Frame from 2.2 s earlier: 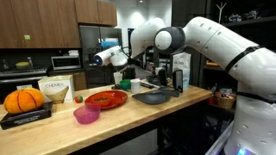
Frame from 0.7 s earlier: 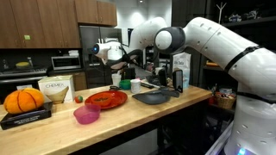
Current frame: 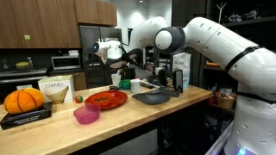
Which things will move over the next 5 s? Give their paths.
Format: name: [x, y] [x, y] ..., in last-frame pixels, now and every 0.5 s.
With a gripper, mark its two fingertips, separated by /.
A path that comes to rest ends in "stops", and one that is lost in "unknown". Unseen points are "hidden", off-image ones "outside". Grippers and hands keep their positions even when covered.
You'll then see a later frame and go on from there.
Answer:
gripper: [124, 59]/[125, 59] [124, 59]/[125, 59] [124, 59]/[125, 59] [122, 59]/[126, 60] [119, 59]/[126, 60] [115, 53]/[124, 55] [114, 44]/[122, 47] [113, 36]/[122, 40] [110, 31]/[119, 36] [108, 27]/[117, 32] [104, 28]/[115, 34]

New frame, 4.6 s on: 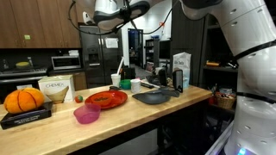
gripper: [107, 26]/[117, 32] [104, 29]/[115, 35] [111, 38]/[122, 44] [114, 45]/[125, 52] [114, 54]/[124, 61] [114, 61]/[124, 68] [110, 62]/[121, 70] [109, 60]/[120, 68] [111, 61]/[123, 69] stops

